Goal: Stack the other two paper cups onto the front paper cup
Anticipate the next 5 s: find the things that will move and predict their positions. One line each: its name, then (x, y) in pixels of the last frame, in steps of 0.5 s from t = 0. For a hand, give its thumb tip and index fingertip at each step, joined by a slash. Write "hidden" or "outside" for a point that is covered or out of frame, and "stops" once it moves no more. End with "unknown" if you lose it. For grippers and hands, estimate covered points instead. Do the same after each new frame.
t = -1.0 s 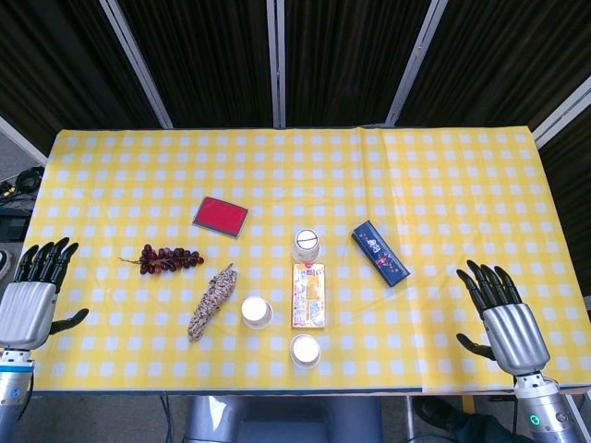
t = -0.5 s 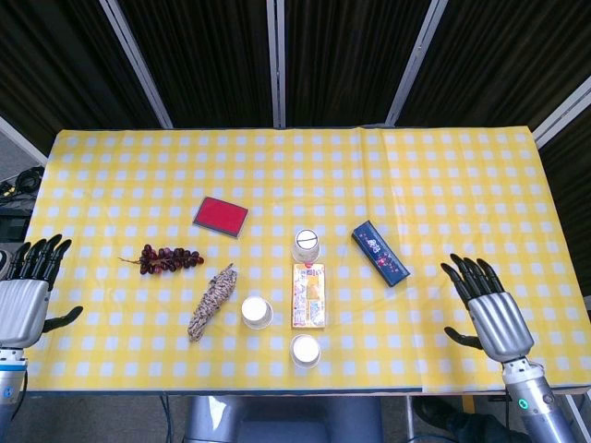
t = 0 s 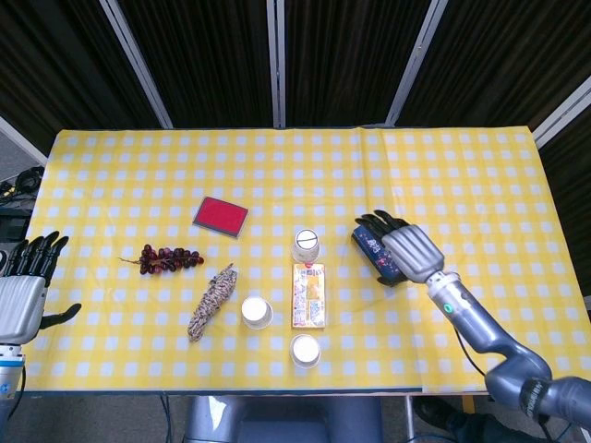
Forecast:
white paper cup with black line: (306, 246) (306, 246) (306, 246) (305, 246) (320, 265) (338, 336) (316, 347) (305, 350) stops
left robot hand: (80, 305)/(68, 236) (77, 303)/(65, 235) (75, 302)/(64, 235) (77, 304)/(66, 235) (78, 306)/(69, 237) (77, 308)/(66, 239) (76, 308)/(64, 239) (76, 308)/(64, 239) (76, 309)/(66, 239) (86, 309)/(79, 240) (137, 309)/(148, 244)
right robot hand: (378, 279)/(356, 220) (317, 259)/(291, 209) (308, 257)/(289, 221) (305, 253)/(290, 226) (327, 276)/(307, 246) (350, 353)/(321, 328) (329, 364)/(299, 343) (317, 367)/(286, 347) (334, 377)/(276, 342) (390, 348)/(353, 298) (435, 331)/(423, 270)

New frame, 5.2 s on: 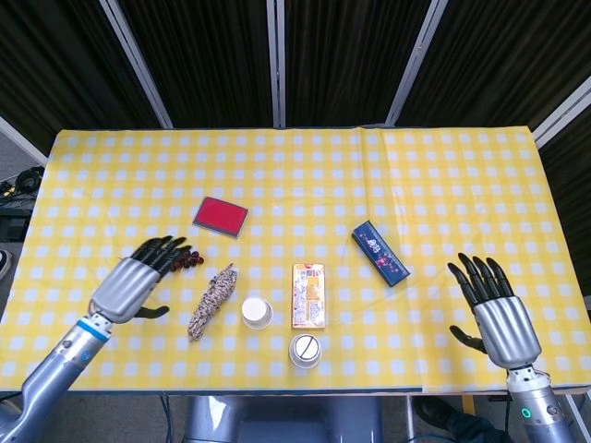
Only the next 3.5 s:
plain white paper cup: (257, 312) (257, 312) (256, 311) (262, 308) (277, 319) (292, 344) (302, 348) (305, 350)
left robot hand: (169, 308)/(191, 246) (245, 332)/(285, 293) (247, 326)/(275, 301) (252, 320)/(271, 301) (266, 330)/(286, 311) (279, 354)/(302, 337) (288, 356)/(315, 341) (282, 345)/(335, 316)
right robot hand: (451, 328)/(449, 264) (453, 327)/(453, 263) (455, 325)/(456, 261) (457, 324)/(458, 260) (458, 323)/(460, 259) (461, 321)/(466, 257) stops

